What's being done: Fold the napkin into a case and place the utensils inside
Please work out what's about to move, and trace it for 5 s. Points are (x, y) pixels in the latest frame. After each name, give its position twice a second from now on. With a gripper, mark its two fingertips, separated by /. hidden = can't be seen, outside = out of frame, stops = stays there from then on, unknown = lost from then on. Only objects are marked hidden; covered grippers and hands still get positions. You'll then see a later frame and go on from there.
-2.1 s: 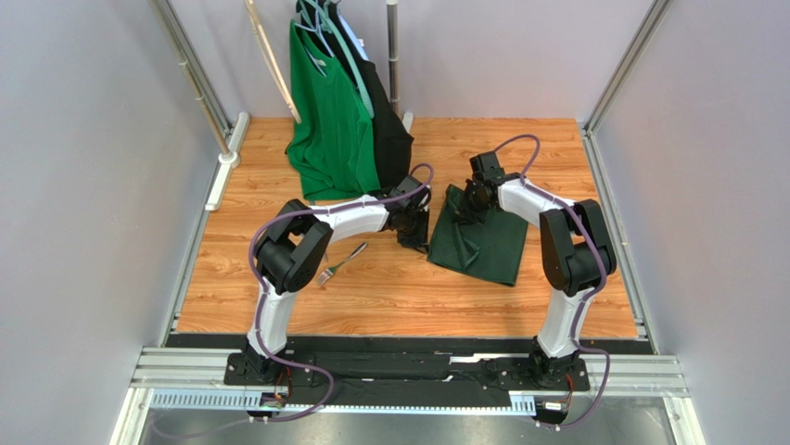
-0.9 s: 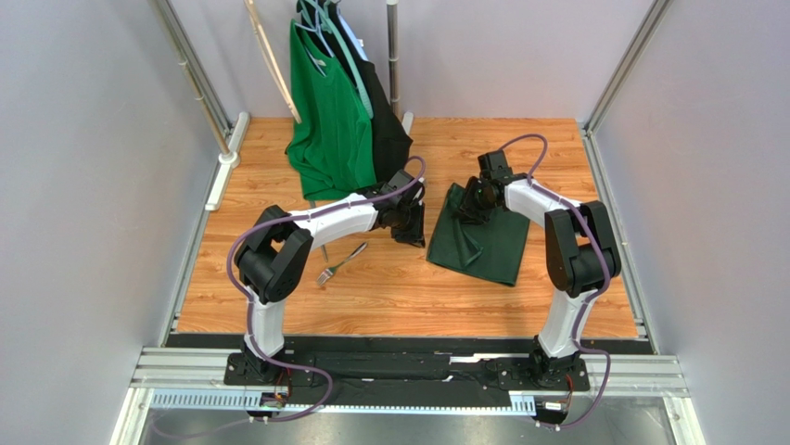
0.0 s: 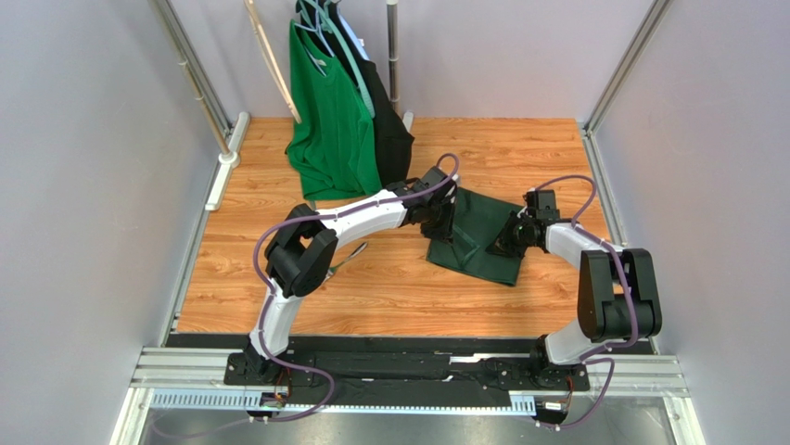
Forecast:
dark green napkin: (479, 235) (472, 237) (468, 235) (459, 233) stops
robot's left gripper: (451, 242)/(451, 242) (429, 254)/(429, 254) (429, 255)/(429, 255) (404, 245)/(410, 246) (425, 228)/(426, 228) (420, 257)/(420, 257) (436, 206)/(436, 206) (432, 205)/(432, 205) (416, 196)/(416, 196) (416, 195)/(416, 195) (438, 224)/(439, 224)
robot's right gripper: (487, 250)/(487, 250) (470, 256)/(470, 256) (453, 252)/(453, 252) (431, 251)/(431, 251) (473, 254)/(473, 254) (497, 268)/(497, 268) (492, 206)/(498, 211) (466, 192)/(466, 192) (480, 192)/(480, 192) (506, 183)/(506, 184) (489, 230)/(491, 232)

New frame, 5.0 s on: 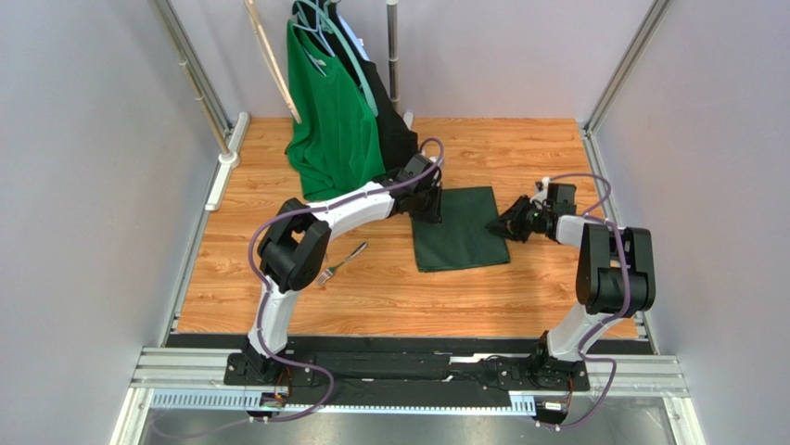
dark green napkin: (459, 229) (476, 241) (477, 248) (479, 234) stops
robot's left gripper: (437, 220)/(439, 220) (446, 254)/(447, 254) (458, 236)/(460, 236) (431, 248)/(432, 249) (442, 262)/(444, 262) (454, 261)/(455, 261) (453, 265)/(453, 265) (453, 266)/(453, 266) (453, 266)/(454, 267) (453, 266)/(453, 266) (421, 217)/(424, 217)
robot's right gripper: (488, 224)/(490, 227) (516, 221)/(518, 224) (504, 233)/(508, 237) (497, 221)/(501, 224) (518, 215)/(528, 220) (526, 256)/(535, 261) (527, 261)/(533, 264) (528, 261)/(536, 265) (530, 265)/(532, 266) (527, 257)/(527, 257) (463, 212)/(463, 212)

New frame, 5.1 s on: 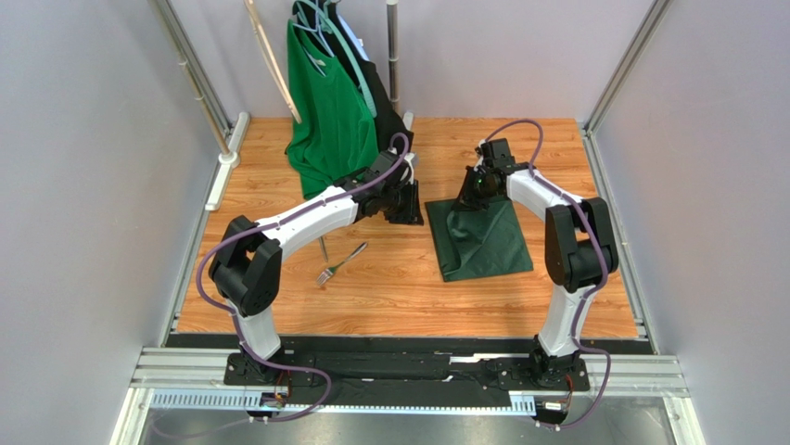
robot's left gripper: (419, 223)/(423, 223) (418, 230)/(421, 230) (420, 232)/(424, 232) (438, 251)/(438, 251) (443, 266)/(443, 266) (443, 279)/(443, 279) (438, 268)/(438, 268) (446, 266)/(446, 266) (443, 274)/(443, 274) stops
robot's right gripper: (455, 208)/(455, 208) (442, 201)/(442, 201) (439, 201)/(439, 201) (437, 202)/(437, 202) (437, 202)/(437, 202) (437, 202)/(437, 202) (438, 204)/(438, 204) (442, 202)/(442, 202) (448, 205)/(448, 205) (454, 202)/(454, 202) (454, 202)/(454, 202)

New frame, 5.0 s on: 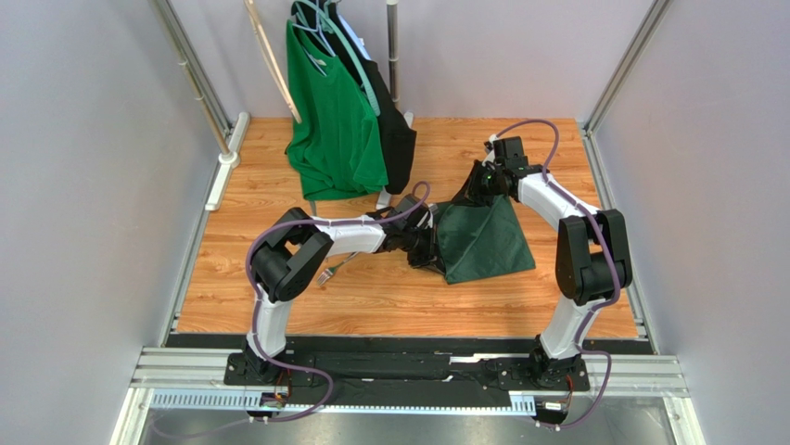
robot's left gripper: (446, 272)/(446, 272) (450, 279)/(450, 279) (452, 277)/(452, 277) (427, 265)/(432, 265) (453, 212)/(453, 212) (440, 221)/(440, 221) (435, 221)/(435, 221) (443, 248)/(443, 248) (443, 276)/(443, 276) (447, 278)/(447, 278) (443, 288)/(443, 288)
robot's right gripper: (454, 202)/(454, 202) (453, 204)/(453, 204) (451, 205)/(452, 206) (465, 195)/(476, 202) (484, 205)/(485, 206) (489, 199)/(492, 202) (485, 194)/(490, 199) (485, 209)/(490, 214) (473, 258)/(473, 258) stops

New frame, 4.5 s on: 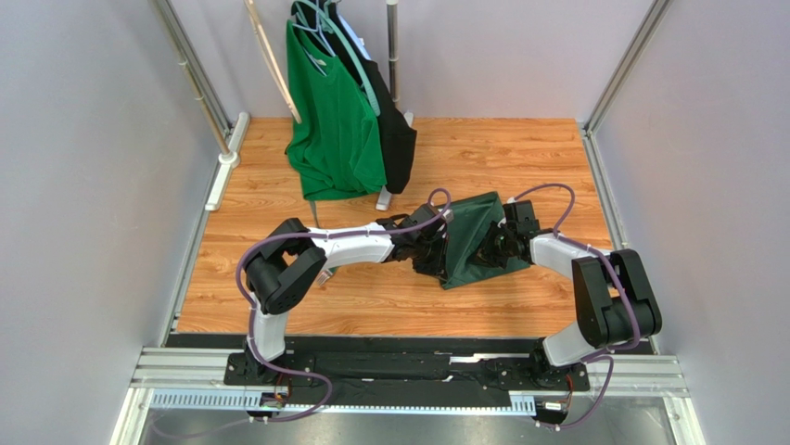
robot's left gripper: (447, 278)/(447, 278) (443, 288)/(443, 288) (444, 270)/(444, 270) (446, 284)/(446, 284) (420, 225)/(434, 226) (416, 209)/(427, 210) (418, 212)/(425, 213) (423, 213)/(423, 213) (417, 209)/(417, 209) stops
robot's right gripper: (468, 260)/(468, 260) (468, 260)/(468, 260) (468, 260)/(468, 260) (468, 258)/(468, 258) (471, 238)/(471, 238) (475, 255)/(475, 255) (474, 255)/(474, 255) (473, 255)/(473, 255) (472, 254)/(472, 254) (477, 244)/(477, 244) (487, 197)/(487, 197)

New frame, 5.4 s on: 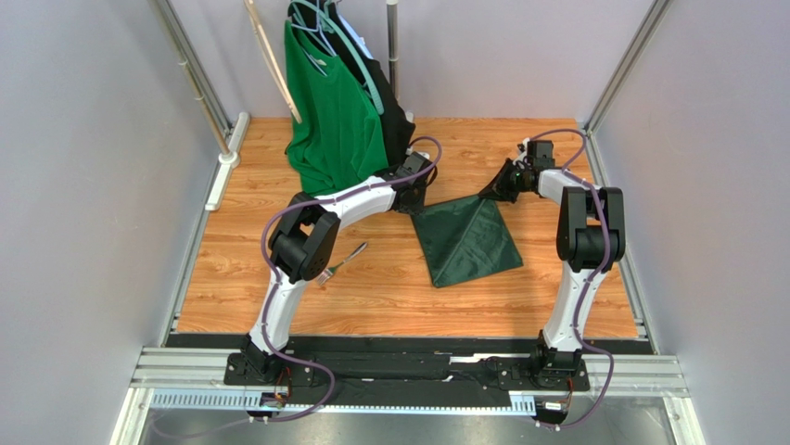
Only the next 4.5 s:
robot's left gripper: (415, 211)/(415, 211) (415, 211)/(415, 211) (420, 212)/(421, 212) (445, 264)/(445, 264) (435, 270)/(435, 270) (439, 274)/(439, 274) (440, 282)/(440, 282) (441, 268)/(441, 268) (448, 283)/(448, 283) (450, 284)/(450, 284)

